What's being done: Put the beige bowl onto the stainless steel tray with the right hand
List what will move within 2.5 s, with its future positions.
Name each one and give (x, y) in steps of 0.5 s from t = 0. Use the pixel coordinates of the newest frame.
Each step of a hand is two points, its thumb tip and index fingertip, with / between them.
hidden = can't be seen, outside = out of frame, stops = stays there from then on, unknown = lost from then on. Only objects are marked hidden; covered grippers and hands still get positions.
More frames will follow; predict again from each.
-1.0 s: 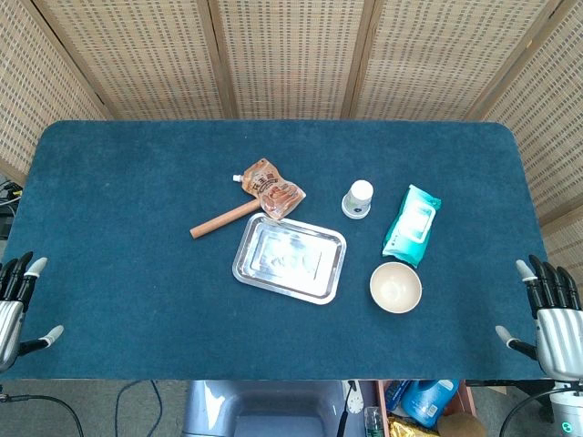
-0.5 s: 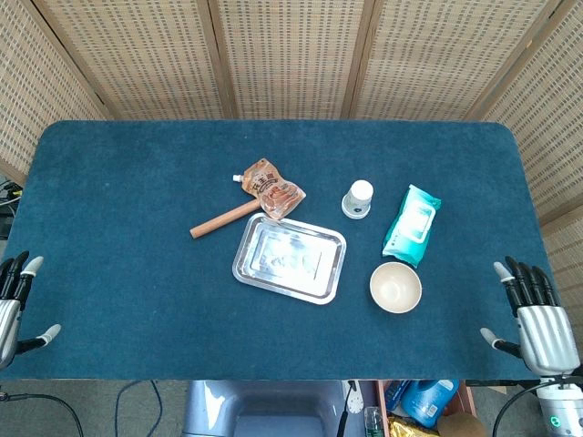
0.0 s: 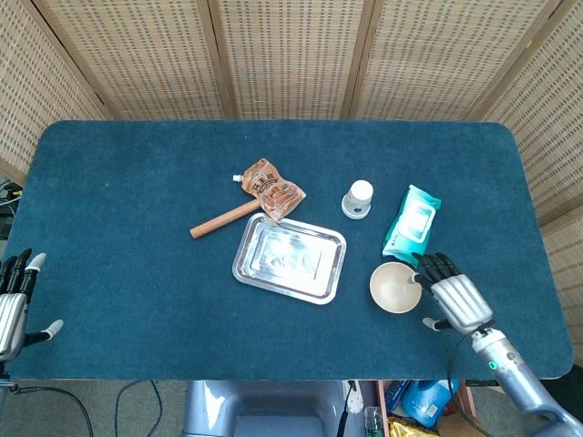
beige bowl: (395, 288) (395, 288) (375, 279) (324, 260) (285, 242) (287, 245)
left robot hand: (62, 322)/(44, 255) (63, 320)/(46, 253) (62, 320)/(46, 253) (64, 316)/(47, 249) (59, 311)/(41, 246) (60, 311)/(42, 245)
right robot hand: (424, 320)/(412, 279) (401, 316)/(393, 290) (385, 305)/(378, 287) (339, 283)/(329, 267) (298, 262)/(286, 245) (299, 265)/(282, 239)

